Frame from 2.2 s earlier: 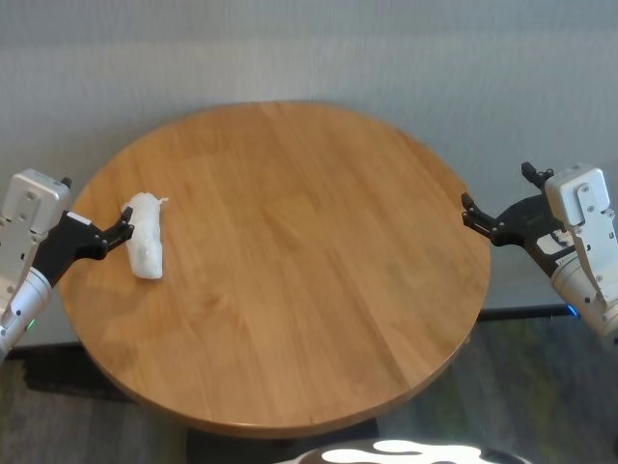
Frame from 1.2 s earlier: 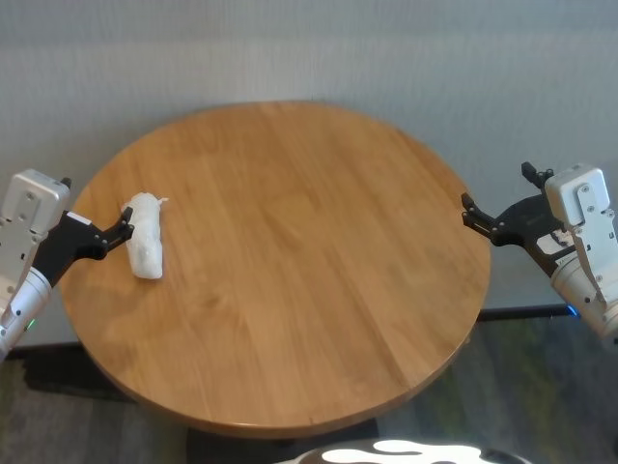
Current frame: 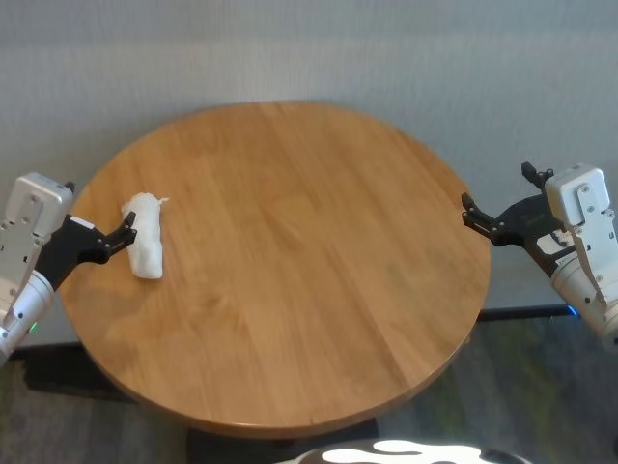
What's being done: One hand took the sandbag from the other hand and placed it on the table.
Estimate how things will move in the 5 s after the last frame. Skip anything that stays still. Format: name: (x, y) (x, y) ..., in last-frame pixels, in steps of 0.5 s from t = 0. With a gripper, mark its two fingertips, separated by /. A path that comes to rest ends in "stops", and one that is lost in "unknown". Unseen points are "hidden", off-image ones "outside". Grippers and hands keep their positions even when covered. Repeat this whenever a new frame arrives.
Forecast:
left gripper: (132, 215)/(71, 185) (140, 215)/(79, 194) (144, 220)/(83, 206) (158, 219)/(97, 208) (163, 227)/(102, 217) (167, 238)/(105, 229) (173, 248)/(112, 239) stops

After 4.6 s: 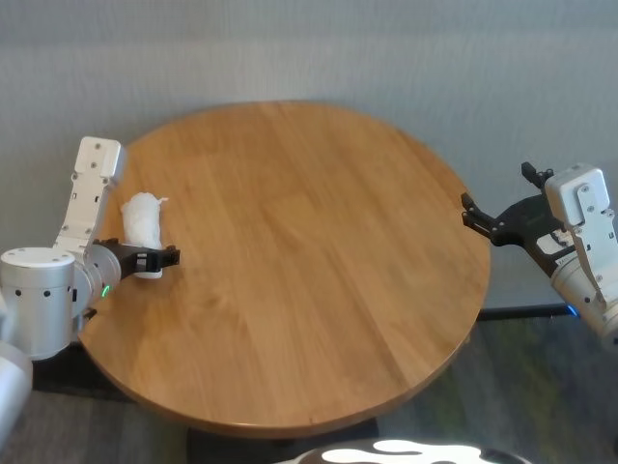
white sandbag: (144, 236) (144, 236) (145, 236) (149, 235) (149, 235) (153, 233) (157, 232) (159, 232) (159, 232) (161, 232) (163, 227)
left gripper: (175, 250)/(116, 242) (173, 250)/(114, 241) (175, 250)/(117, 240) (184, 250)/(128, 240) (181, 250)/(128, 240) (175, 248)/(133, 240) (169, 246)/(138, 241) (167, 246)/(140, 241) (165, 246)/(141, 242) (167, 246)/(143, 242) (169, 241)/(144, 236)

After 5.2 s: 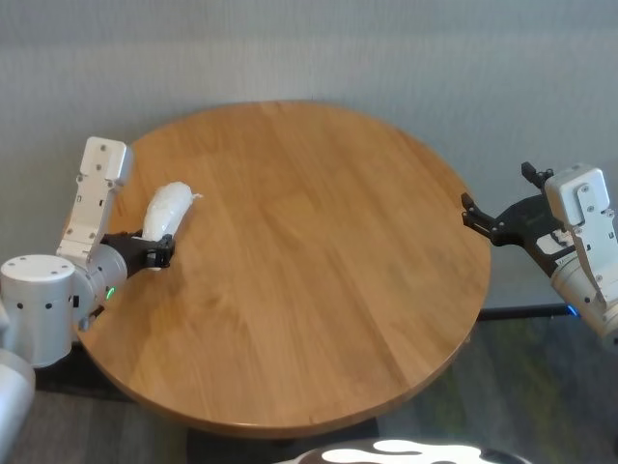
white sandbag: (164, 223) (171, 201) (190, 159) (235, 146) (274, 137) (299, 130) (322, 141) (343, 162) (350, 158) (343, 156) (342, 156)
left gripper: (169, 238)/(145, 233) (175, 219)/(151, 215) (193, 181)/(169, 178) (233, 173)/(209, 165) (267, 166)/(242, 153) (288, 161)/(263, 146) (307, 173)/(283, 154) (324, 195)/(302, 171) (332, 190)/(309, 167) (327, 188)/(305, 166) (326, 188)/(303, 165)

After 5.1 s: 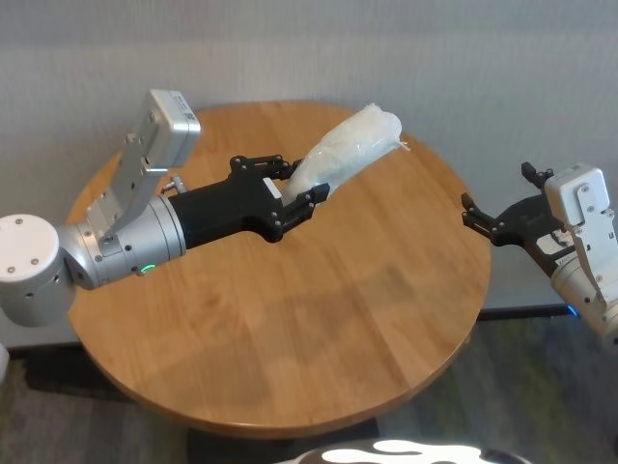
right gripper: (465, 196)/(526, 165) (465, 196)/(526, 165) (465, 196)/(526, 165) (455, 196)/(515, 164) (444, 195)/(503, 162) (434, 193)/(487, 164) (425, 191)/(468, 169) (416, 189)/(450, 174) (406, 185)/(433, 175) (395, 178)/(418, 170) (379, 171)/(400, 165)

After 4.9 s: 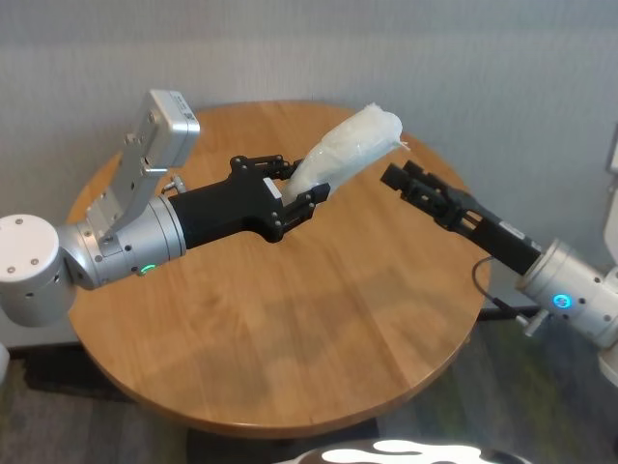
right gripper: (387, 173)/(408, 167) (361, 165)/(383, 160) (342, 161)/(366, 159) (336, 151)/(361, 150) (332, 147)/(357, 146) (332, 147)/(356, 146) (334, 146)/(351, 146) stops

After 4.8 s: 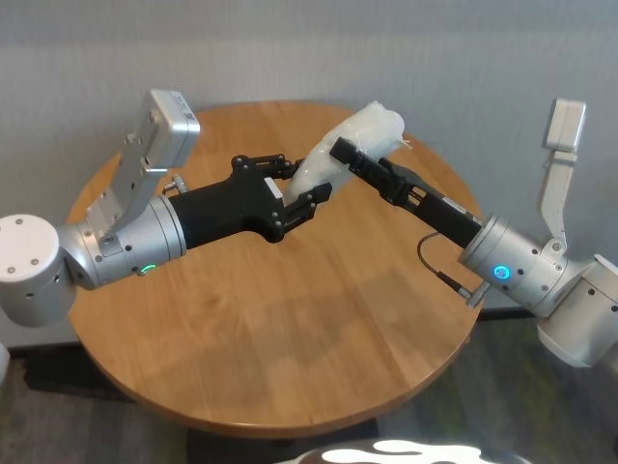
white sandbag: (344, 154) (346, 156) (349, 157) (351, 156) (356, 150) (356, 149) (356, 149) (355, 149) (359, 148) (363, 146) (382, 152)
left gripper: (328, 188)/(305, 164) (333, 196)/(303, 158) (337, 205)/(298, 151) (338, 206)/(298, 151) (329, 196)/(287, 144) (294, 171)/(243, 128) (260, 150)/(201, 117) (237, 149)/(174, 120) (227, 148)/(164, 121) (218, 147)/(153, 122) (219, 147)/(153, 122)
right gripper: (336, 146)/(349, 146) (340, 146)/(352, 147) (343, 145)/(355, 146) (345, 143)/(357, 144) (351, 137)/(364, 139) (351, 137)/(364, 139) (350, 137)/(363, 139) (350, 138)/(363, 139) (353, 136)/(366, 137) (356, 134)/(370, 135) (372, 142)/(386, 142)

